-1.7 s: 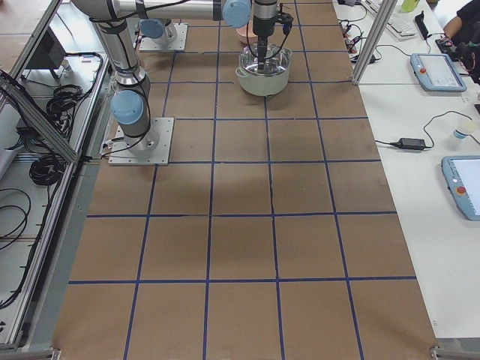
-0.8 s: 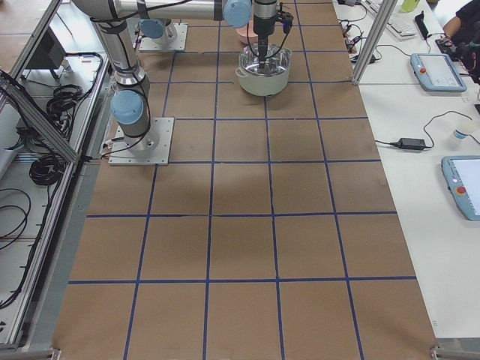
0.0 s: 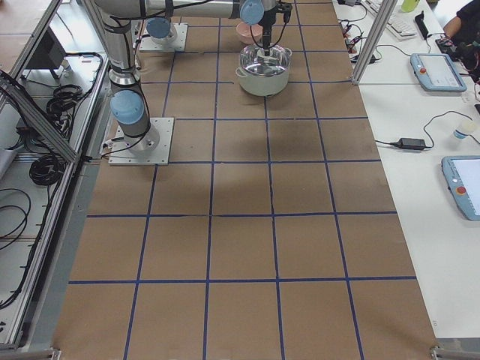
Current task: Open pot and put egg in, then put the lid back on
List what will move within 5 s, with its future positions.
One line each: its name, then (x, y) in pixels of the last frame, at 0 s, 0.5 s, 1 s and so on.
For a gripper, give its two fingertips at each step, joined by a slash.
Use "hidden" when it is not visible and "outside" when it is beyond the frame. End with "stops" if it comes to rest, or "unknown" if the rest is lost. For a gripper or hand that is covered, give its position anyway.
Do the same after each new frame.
glass pot lid: (265, 59) (265, 59) (265, 59) (265, 59) (265, 59) (265, 59) (265, 59) (266, 57) (269, 61) (272, 66) (275, 72)
robot's left gripper: outside/(250, 7) (247, 10)/(251, 20) (246, 16)/(250, 25) (247, 18)/(251, 26) (246, 24)/(251, 32) (246, 25)/(251, 33) (245, 26)/(250, 34) (248, 28)/(252, 36) stops
robot's right gripper: (268, 43)/(267, 55) (268, 38)/(265, 50) (266, 40)/(264, 52) (264, 44)/(263, 54) (265, 46)/(264, 54) (266, 46)/(265, 54) (267, 47)/(266, 54) (269, 46)/(269, 53) (277, 43)/(276, 50) (281, 45)/(281, 52) (281, 55)/(281, 63)

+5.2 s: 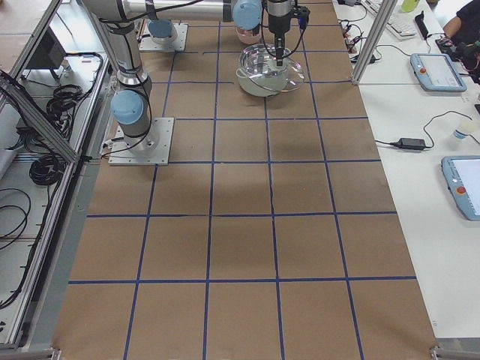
glass pot lid: (276, 74) (275, 76) (274, 79) (274, 82) (276, 84) stops
robot's left gripper: (249, 30)/(253, 38) (248, 31)/(252, 39) (248, 32)/(252, 39) (249, 33)/(252, 39) (249, 33)/(251, 38) (249, 31)/(251, 36) (252, 20)/(254, 25) (259, 17)/(261, 21) (262, 29)/(264, 33) (266, 44)/(267, 50) (265, 50)/(266, 56)
robot's right gripper: (280, 58)/(280, 65) (278, 61)/(278, 69) (278, 62)/(278, 70) (279, 69)/(279, 77) (279, 70)/(280, 78) (281, 70)/(282, 78) stops

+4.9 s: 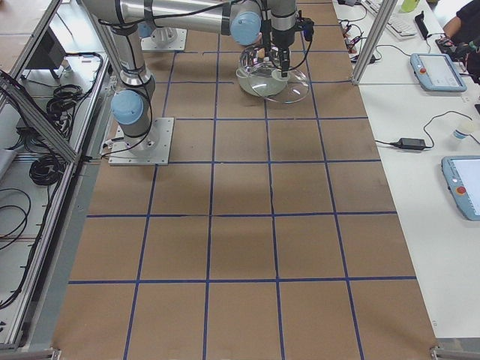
glass pot lid: (279, 84) (279, 84) (279, 84) (278, 78) (273, 67) (268, 56) (264, 49) (264, 50) (263, 51) stops
robot's left gripper: (265, 50)/(267, 55) (264, 51)/(265, 57) (264, 45)/(266, 54) (262, 20)/(264, 30) outside outside outside outside stops
robot's right gripper: (283, 68)/(285, 76) (283, 68)/(285, 76) (283, 68)/(285, 76) (282, 63)/(284, 71) (275, 44)/(275, 52) (271, 36)/(272, 44) (267, 38)/(268, 46) (264, 36)/(266, 44) (263, 39)/(265, 47) stops

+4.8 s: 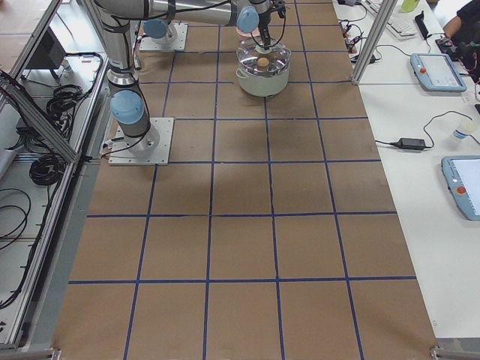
robot's right gripper: (264, 42)/(267, 49) (264, 42)/(267, 49) (263, 42)/(266, 50) (264, 43)/(266, 50) (264, 43)/(267, 50) (264, 43)/(267, 50) (264, 43)/(267, 50) (264, 43)/(267, 51) (266, 41)/(270, 50) (274, 44)/(277, 55) (275, 50)/(276, 65)

